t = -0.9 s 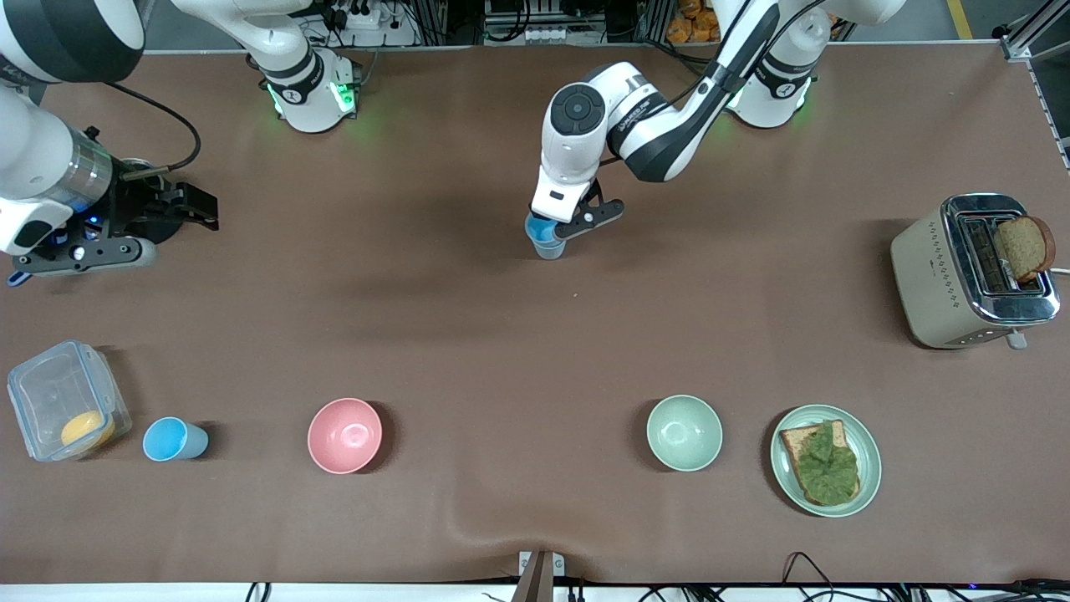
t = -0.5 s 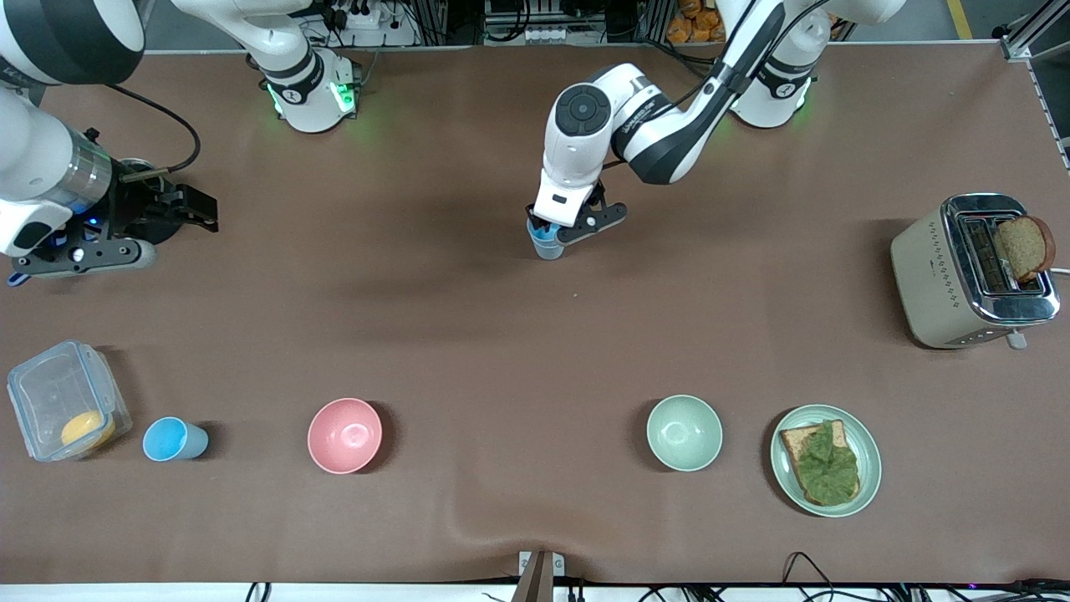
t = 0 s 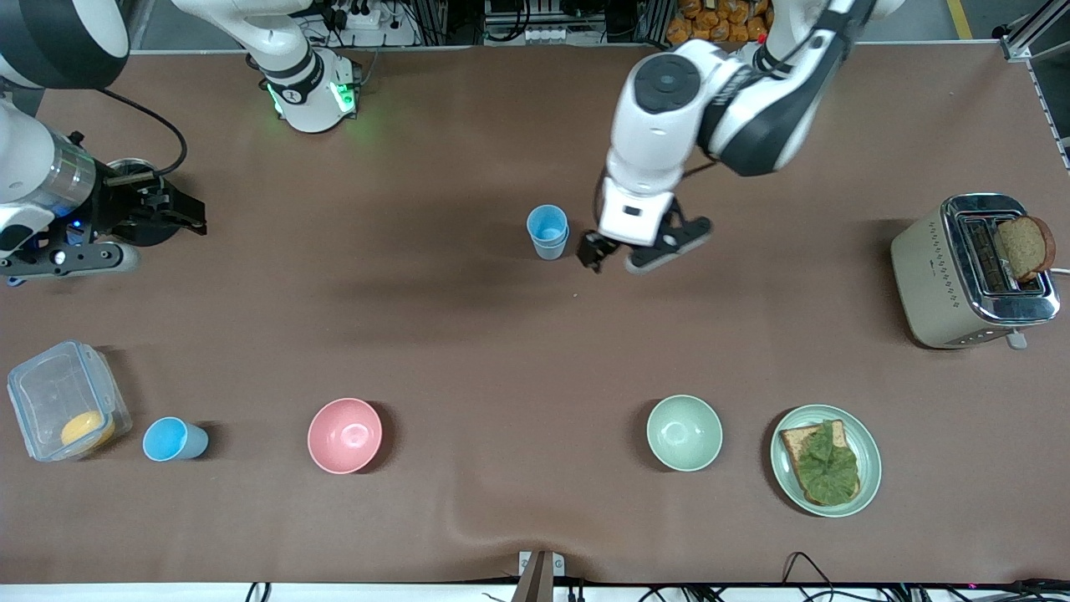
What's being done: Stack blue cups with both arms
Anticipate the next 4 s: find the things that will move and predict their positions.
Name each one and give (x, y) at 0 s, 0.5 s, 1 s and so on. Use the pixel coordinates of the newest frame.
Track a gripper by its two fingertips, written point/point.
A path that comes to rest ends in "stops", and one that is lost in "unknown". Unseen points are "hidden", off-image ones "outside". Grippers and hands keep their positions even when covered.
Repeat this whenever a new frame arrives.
robot's left gripper: (595, 268)/(641, 245) (707, 313)/(759, 291) (816, 317)/(876, 301) (902, 269)/(969, 262) (934, 213)/(1004, 206) (930, 192)/(1000, 186) stops
robot's right gripper: (137, 234)/(203, 228) (137, 235)/(203, 228) (136, 236)/(202, 228) (138, 236)/(203, 228) (112, 225)/(180, 217) (103, 212)/(171, 204) (101, 211)/(170, 204) (113, 214)/(181, 206) (117, 217)/(184, 208)

